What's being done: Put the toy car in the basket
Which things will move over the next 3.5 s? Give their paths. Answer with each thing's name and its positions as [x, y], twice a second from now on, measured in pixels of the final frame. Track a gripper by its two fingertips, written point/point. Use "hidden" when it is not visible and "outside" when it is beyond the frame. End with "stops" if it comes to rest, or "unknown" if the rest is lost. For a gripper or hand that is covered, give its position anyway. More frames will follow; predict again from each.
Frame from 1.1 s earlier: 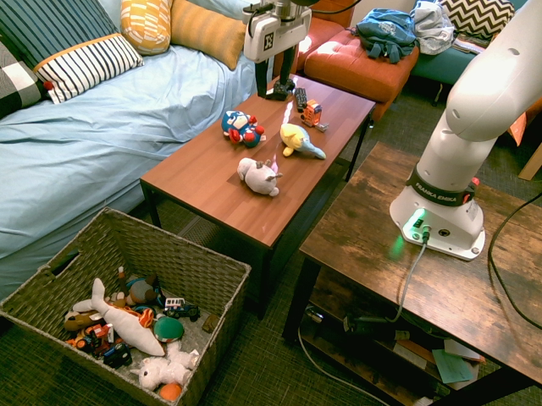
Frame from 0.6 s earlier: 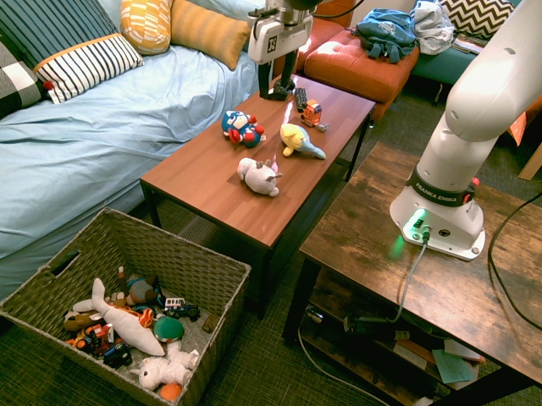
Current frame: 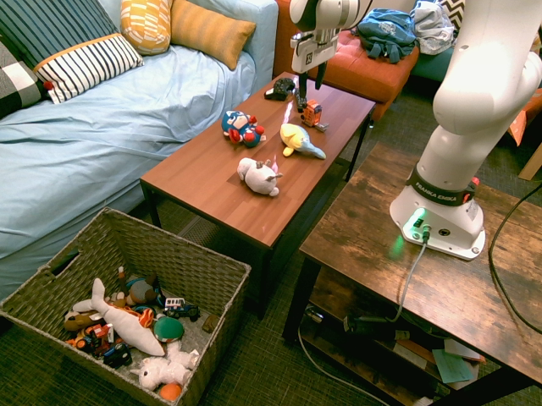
orange toy truck: [313, 115] [313, 115] [311, 115] [293, 111] [266, 104] [239, 97] [189, 141] [157, 178]
robot gripper: [302, 99]/[318, 89] [300, 115]/[315, 104] [298, 118]/[313, 107] [281, 115]/[294, 103] [253, 112]/[264, 98] [226, 108]/[234, 92] [174, 154]/[180, 134] [141, 192]/[145, 168]

